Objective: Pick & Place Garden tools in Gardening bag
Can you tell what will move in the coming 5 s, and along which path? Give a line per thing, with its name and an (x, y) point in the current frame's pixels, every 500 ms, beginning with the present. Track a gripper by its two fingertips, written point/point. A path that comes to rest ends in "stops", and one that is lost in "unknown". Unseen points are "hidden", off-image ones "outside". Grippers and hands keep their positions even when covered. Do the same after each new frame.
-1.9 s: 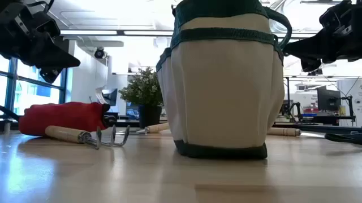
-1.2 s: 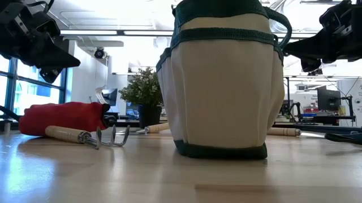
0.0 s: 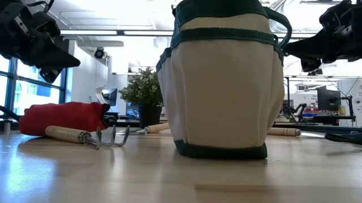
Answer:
robot's left gripper: (78, 65)/(78, 65) (80, 64)/(80, 64) (82, 63)/(82, 63) (83, 60)/(83, 60) (86, 65)/(85, 61) (90, 30)/(92, 22) outside (96, 42)/(88, 37) (63, 89)/(47, 85) (67, 104)/(52, 98) (76, 109)/(60, 103)
robot's right gripper: (279, 64)/(279, 64) (279, 64)/(279, 64) (279, 64)/(279, 64) (279, 59)/(279, 59) (280, 50)/(279, 52) (278, 50)/(275, 58) (278, 53)/(274, 62) (275, 64)/(271, 71) (275, 66)/(271, 74) (276, 67)/(271, 76) (274, 72)/(271, 79)

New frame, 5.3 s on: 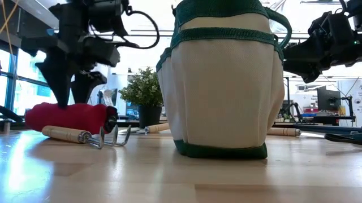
red fabric pouch: (70, 119) (70, 120) (72, 120) (74, 115) (85, 87) (125, 47) (156, 25) (171, 15) (186, 5) (189, 4) (189, 5)
robot's left gripper: (79, 113)/(62, 109) (82, 118)/(64, 115) (79, 118)/(70, 116) (72, 112)/(71, 112) (80, 81)/(80, 81) (123, 42)/(123, 42) outside outside outside outside outside
robot's right gripper: (273, 72)/(271, 80) (273, 72)/(271, 80) (273, 72)/(271, 80) (272, 72)/(271, 80) (272, 69)/(270, 77) (271, 65)/(270, 73) (282, 16)/(277, 28) outside outside/(226, 0) outside/(210, 6) outside/(207, 10)

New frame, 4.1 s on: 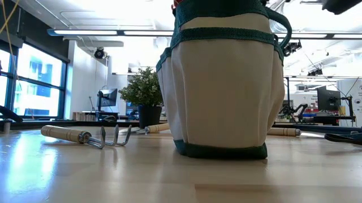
red fabric pouch: (189, 3) (189, 4) (189, 5) (190, 6) (190, 6) (189, 8) (187, 12) (191, 21) hidden hidden hidden
robot's left gripper: outside outside outside outside outside outside (187, 1)/(187, 0) (181, 10)/(181, 11) (169, 20)/(168, 22) (144, 36)/(142, 38) (125, 44)/(123, 44)
robot's right gripper: outside/(220, 2) outside/(210, 6) (207, 0)/(207, 10) (202, 6)/(202, 15) outside/(195, 8) (190, 3)/(190, 8) (190, 8)/(190, 9) (191, 13)/(191, 14) (202, 24)/(203, 25) outside outside

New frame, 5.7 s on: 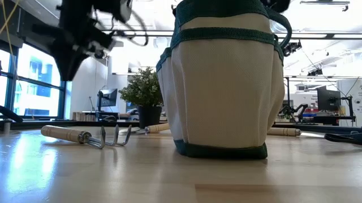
robot's left gripper: (67, 82)/(62, 82) (45, 102)/(39, 104) (52, 105)/(47, 106) (55, 105)/(49, 107) (55, 105)/(50, 107) (57, 106)/(52, 107) (57, 106)/(52, 107) (57, 106)/(52, 107) (60, 107)/(55, 108) (64, 108)/(59, 109) (65, 108)/(61, 109)
robot's right gripper: outside (208, 24)/(209, 28) (216, 46)/(217, 49) (212, 58)/(213, 61) (211, 56)/(214, 62) (209, 54)/(215, 64) (205, 47)/(215, 64) (202, 23)/(209, 42) outside/(241, 21) (309, 37)/(315, 62) (345, 80)/outside

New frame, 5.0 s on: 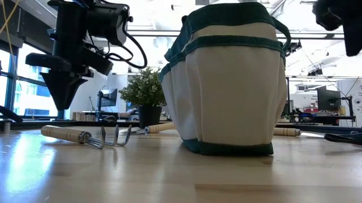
robot's right gripper: (345, 80)/outside outside outside outside (361, 158)/outside outside outside outside outside outside outside

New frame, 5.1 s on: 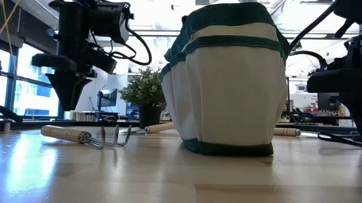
dark-handled pruning shears: (351, 138) (345, 139) (343, 137) (342, 118) (346, 64) hidden hidden hidden hidden hidden hidden
wooden-handled trowel: (299, 133) (291, 133) stops

